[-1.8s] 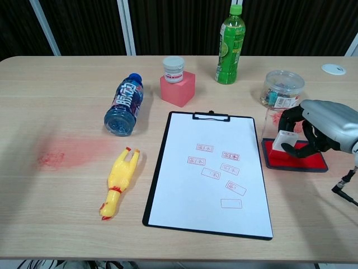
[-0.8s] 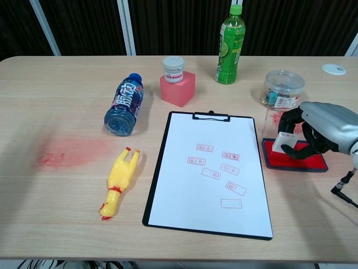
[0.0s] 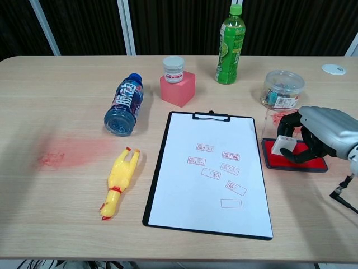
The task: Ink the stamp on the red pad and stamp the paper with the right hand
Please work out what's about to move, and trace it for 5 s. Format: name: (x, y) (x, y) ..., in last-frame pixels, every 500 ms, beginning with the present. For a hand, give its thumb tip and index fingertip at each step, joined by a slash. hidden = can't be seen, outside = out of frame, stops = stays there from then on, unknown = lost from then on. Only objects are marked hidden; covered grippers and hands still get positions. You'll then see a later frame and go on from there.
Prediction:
white and red stamp: (282, 149) (282, 149) (284, 142) (286, 143) (288, 146) (273, 114) (228, 117) (214, 155) (210, 164) (202, 171) (201, 174)
silver and black robot hand: (281, 150)/(280, 138) (281, 150)/(280, 138) (283, 142)/(282, 131) (285, 143)/(285, 131) (288, 147)/(286, 134) (273, 114)/(272, 100) (227, 117)/(225, 102) (213, 156)/(209, 142) (209, 165)/(206, 152) (200, 173)/(197, 159) (199, 176)/(197, 163)

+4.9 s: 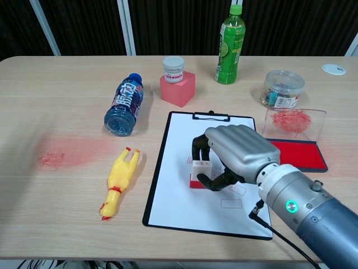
white and red stamp: (200, 174) (202, 175) (202, 176) (201, 177) (201, 177) (200, 178) (199, 177) (199, 177) (199, 177) (202, 173) (213, 139)
silver and black robot hand: (199, 176)/(196, 163) (200, 177)/(197, 164) (199, 179)/(197, 166) (199, 179)/(197, 167) (198, 180)/(197, 167) (197, 181)/(196, 167) (196, 180)/(195, 167) (196, 180)/(195, 167) (197, 180)/(195, 167) (200, 176)/(198, 163) (211, 141)/(210, 127)

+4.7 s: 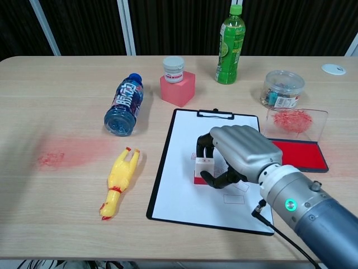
white and red stamp: (204, 171) (219, 118) (283, 118) (338, 124) (357, 148) (357, 155) (357, 162) (357, 164) (357, 166) stops
silver and black robot hand: (202, 173)/(200, 160) (217, 120)/(216, 105) (281, 120)/(281, 104) (332, 120)/(333, 104) outside outside outside outside outside outside outside

